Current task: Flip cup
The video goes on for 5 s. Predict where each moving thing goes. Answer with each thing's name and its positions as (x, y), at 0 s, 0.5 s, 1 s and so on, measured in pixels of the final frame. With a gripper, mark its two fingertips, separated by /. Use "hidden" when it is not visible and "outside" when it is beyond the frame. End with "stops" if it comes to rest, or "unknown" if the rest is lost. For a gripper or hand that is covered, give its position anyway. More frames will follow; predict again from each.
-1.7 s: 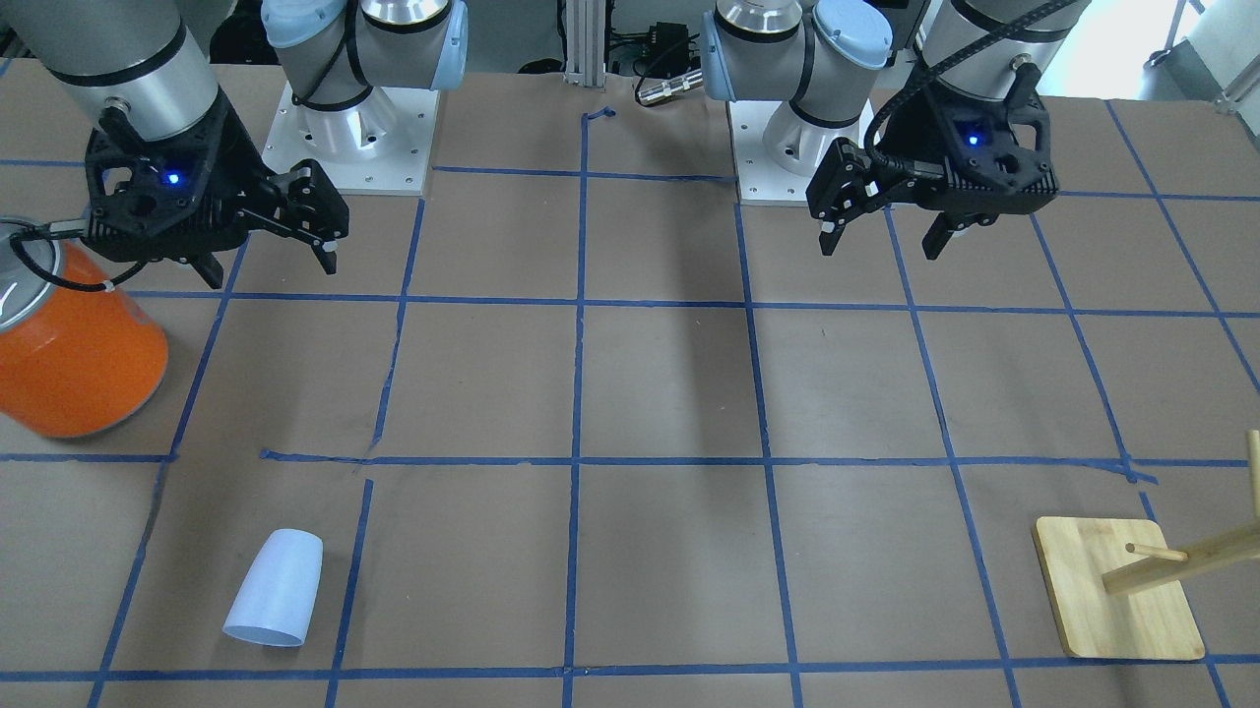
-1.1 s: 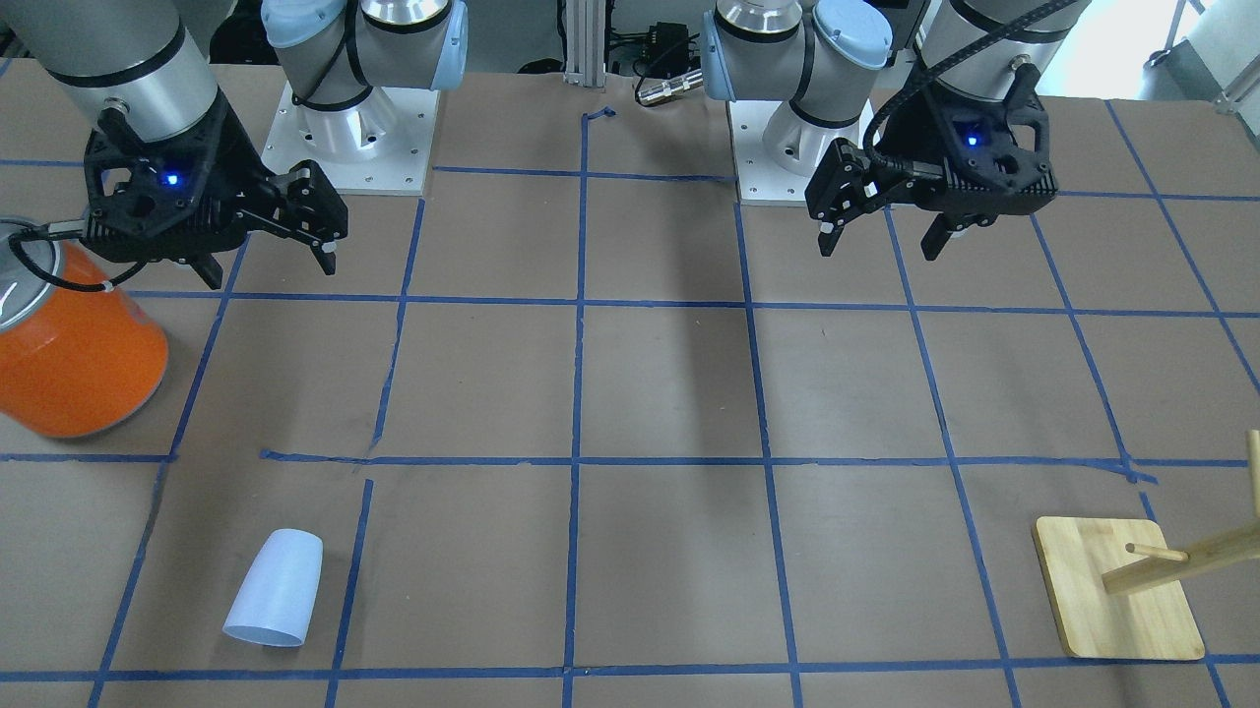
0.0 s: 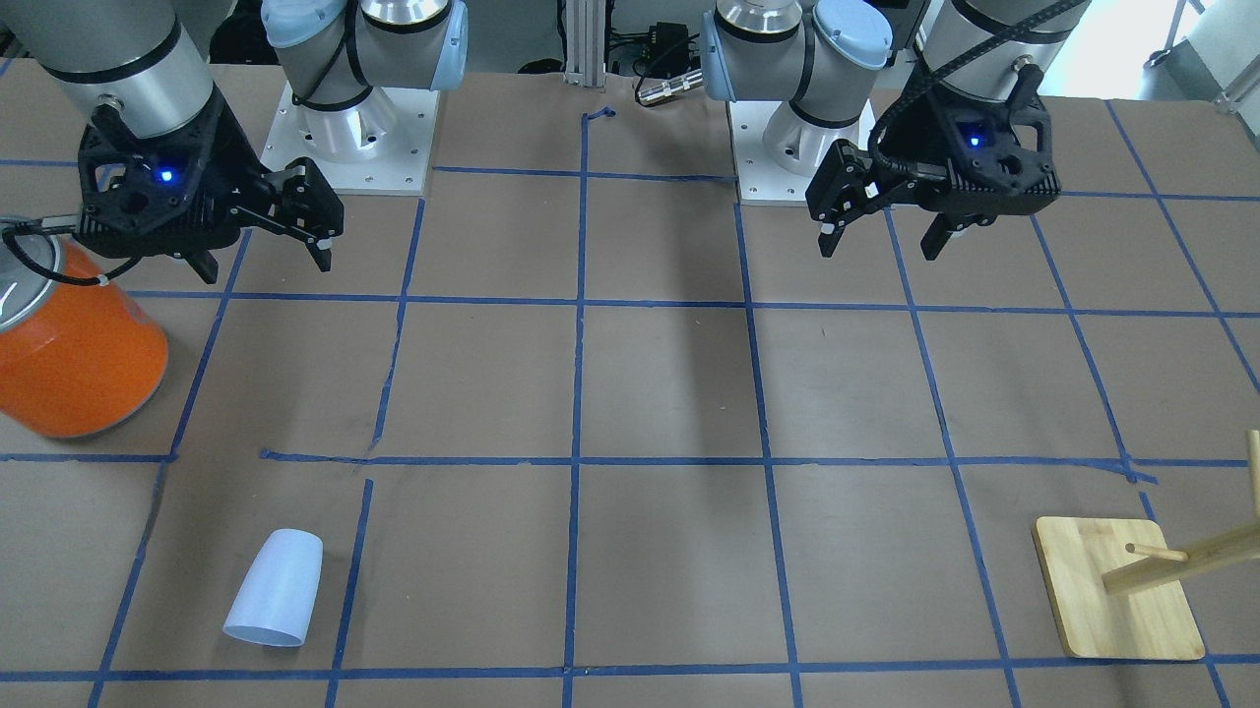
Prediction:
light blue cup: (276, 586) (276, 586) (276, 586) (276, 586) (276, 586) (291, 589) (309, 592) (327, 595) (457, 563) (609, 524) (633, 513)
robot's right gripper: (326, 268)/(222, 279) (325, 356)/(222, 368) (314, 427)/(215, 437) (288, 511)/(201, 501) (309, 565)/(230, 551) (321, 601)/(244, 588) (316, 623)/(239, 616) (336, 626)/(263, 625) (510, 594)/(438, 613) (651, 509)/(611, 560) (672, 480)/(665, 537)

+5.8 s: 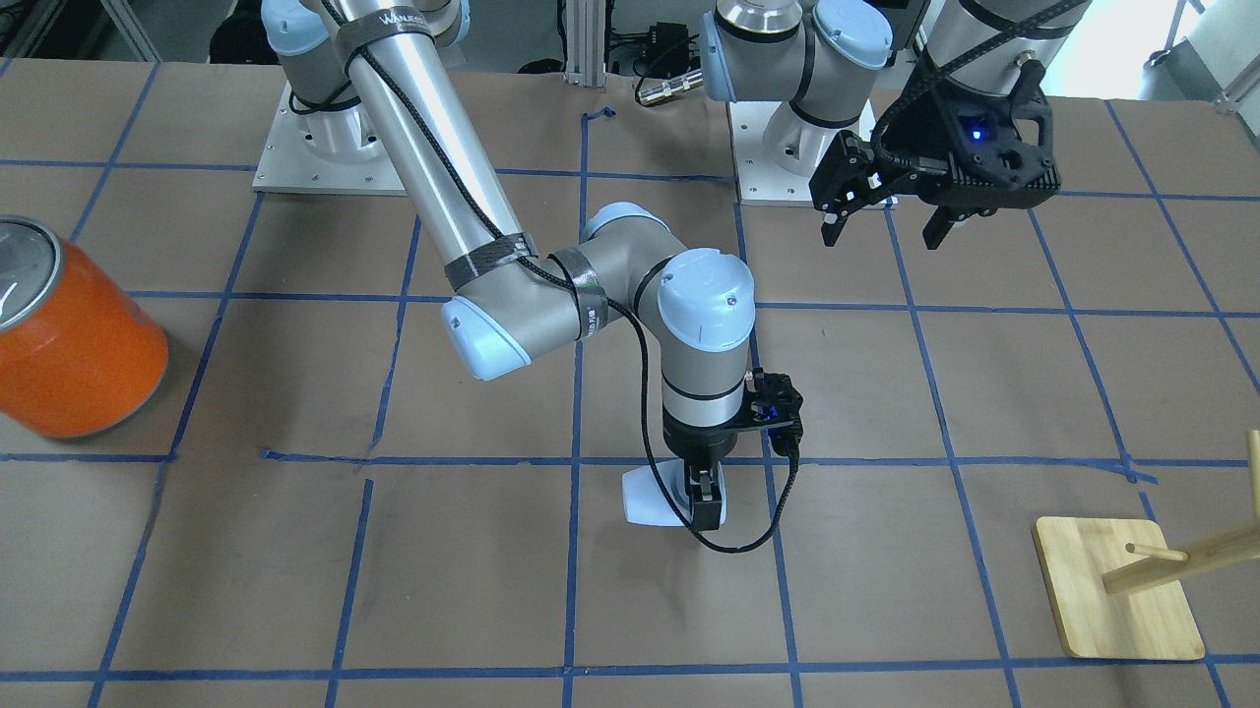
light blue cup: (673, 496) (679, 494) (681, 494) (682, 495) (685, 499) (685, 500) (685, 500) (685, 500) (685, 500) (690, 504) (703, 516)
robot's left gripper: (922, 244)/(829, 241) (920, 247)/(827, 244) (920, 248)/(827, 245) (919, 249)/(827, 246) (916, 252)/(824, 249) (913, 285)/(822, 280) (883, 414)/(800, 406) (804, 469)/(742, 453) (748, 492)/(699, 476) (718, 500)/(684, 490) (704, 507)/(697, 506)
robot's right gripper: (694, 468)/(701, 524) (703, 463)/(711, 518) (702, 465)/(710, 520) (701, 463)/(709, 521) (698, 457)/(701, 522) (635, 452)/(604, 521) (458, 454)/(375, 504) (359, 354)/(252, 381) (346, 297)/(237, 310) (327, 302)/(216, 316) (323, 303)/(211, 318)

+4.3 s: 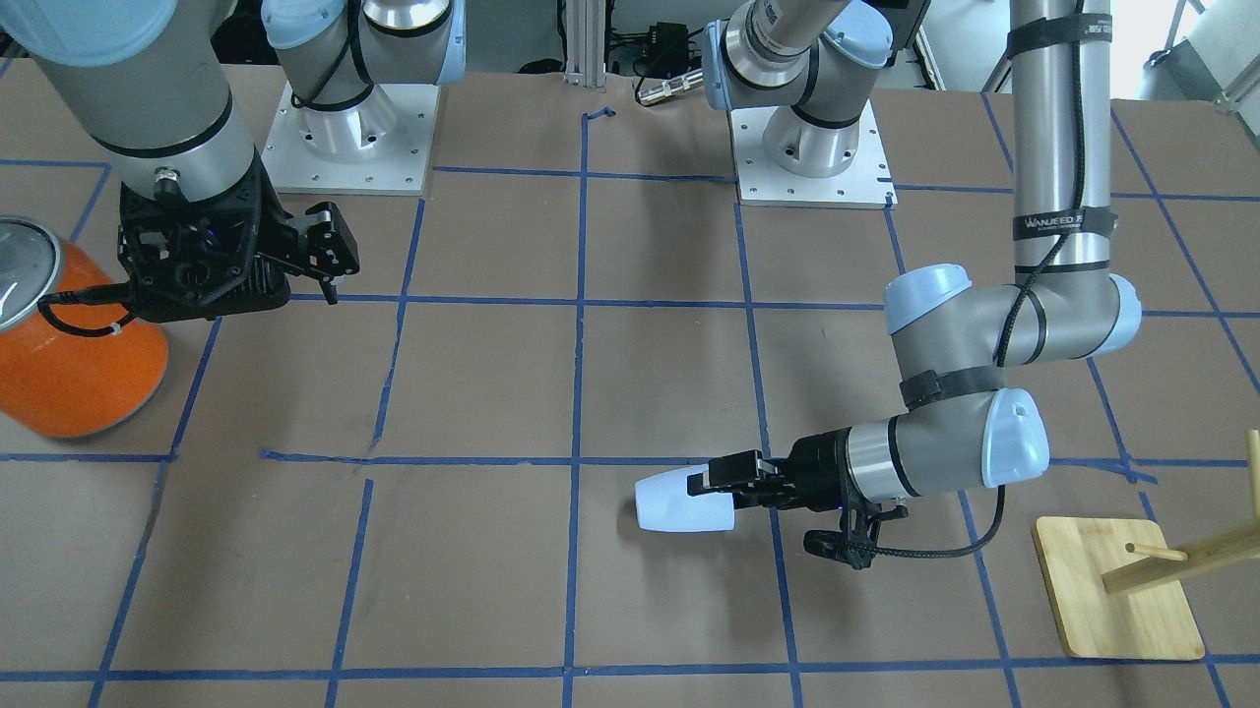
light blue cup: (685, 500) (698, 511) (731, 536) (865, 558) (927, 569) (901, 563) stops
robot's left gripper: (730, 499)/(687, 485) (700, 499)/(689, 496) (738, 542)/(735, 542) (914, 586)/(910, 586) (913, 567)/(909, 567) (878, 567)/(872, 567) (941, 561)/(867, 560) (947, 466)/(843, 460) (904, 326)/(803, 319) (895, 277)/(799, 279) (898, 285)/(800, 289)

